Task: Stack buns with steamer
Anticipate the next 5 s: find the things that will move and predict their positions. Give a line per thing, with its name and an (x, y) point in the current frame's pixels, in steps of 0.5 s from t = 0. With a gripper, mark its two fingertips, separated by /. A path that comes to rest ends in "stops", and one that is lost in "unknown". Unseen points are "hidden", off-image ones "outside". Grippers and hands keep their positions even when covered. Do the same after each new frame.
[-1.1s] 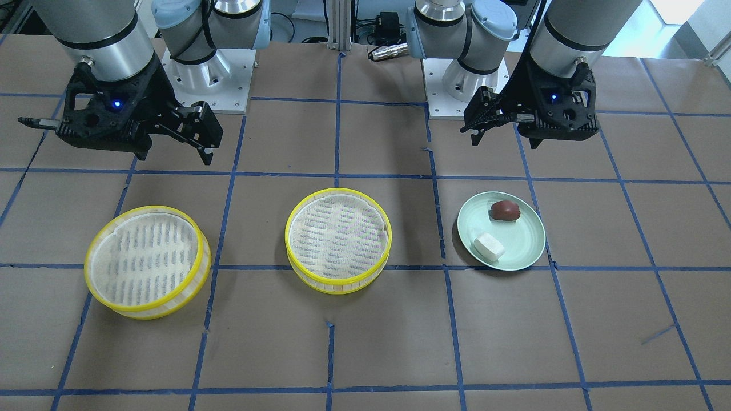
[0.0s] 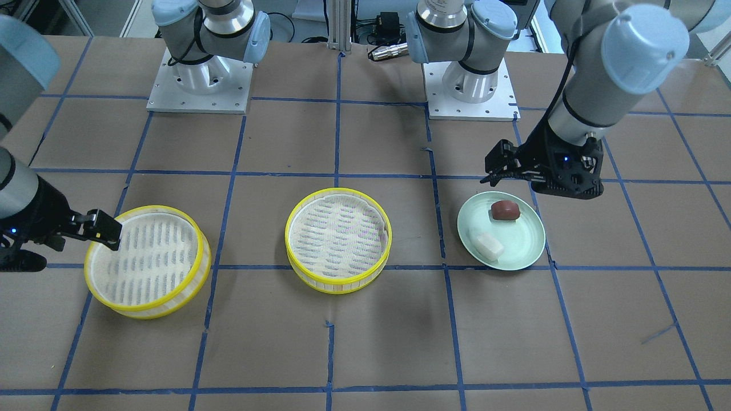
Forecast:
yellow-rimmed steamer tier: (147, 261) (147, 265) (146, 268) (140, 264) (126, 241) (134, 230) (150, 227) (165, 224) (223, 232) (268, 231) (310, 228)
white bun: (489, 245) hidden hidden hidden hidden hidden hidden hidden (338, 266) hidden hidden
robot's left gripper: (541, 188)/(493, 182) (532, 237)/(490, 234) (511, 252)/(473, 251) (509, 255)/(475, 255) (501, 252)/(485, 253) (492, 246)/(489, 247) (436, 229)/(434, 229) (365, 236)/(362, 237) (376, 238)/(346, 244) (477, 248)/(434, 250) (525, 226)/(487, 225)
robot's right gripper: (117, 244)/(66, 245) (112, 270)/(71, 272) (105, 271)/(87, 272) (92, 272)/(88, 272) (70, 242)/(65, 243) (68, 223)/(63, 224) (76, 224)/(71, 225) (127, 231)/(122, 232) (172, 238)/(167, 238) (243, 235)/(238, 236) (282, 230)/(278, 230)

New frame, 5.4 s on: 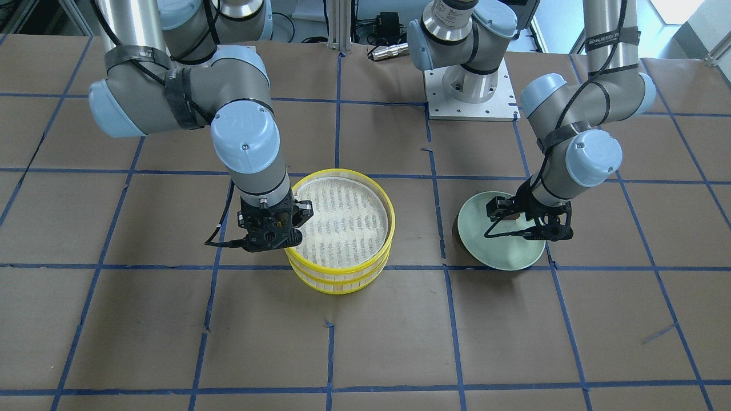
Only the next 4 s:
brown bun: (505, 210) (505, 210) (506, 210) (488, 207) (416, 209) (359, 216) (361, 239) (342, 259) (342, 260)
robot's left gripper: (528, 217)/(491, 218) (515, 216)/(497, 217) (515, 218)/(515, 218) (508, 214)/(508, 214) (426, 210)/(426, 210) (363, 217)/(363, 217) (372, 224)/(343, 225) (453, 229)/(403, 223) (548, 173)/(494, 171)
robot's right gripper: (285, 231)/(281, 232) (286, 234)/(282, 235) (288, 233)/(278, 235) (297, 228)/(252, 235) (237, 185)/(182, 187) (215, 151)/(157, 151) stops

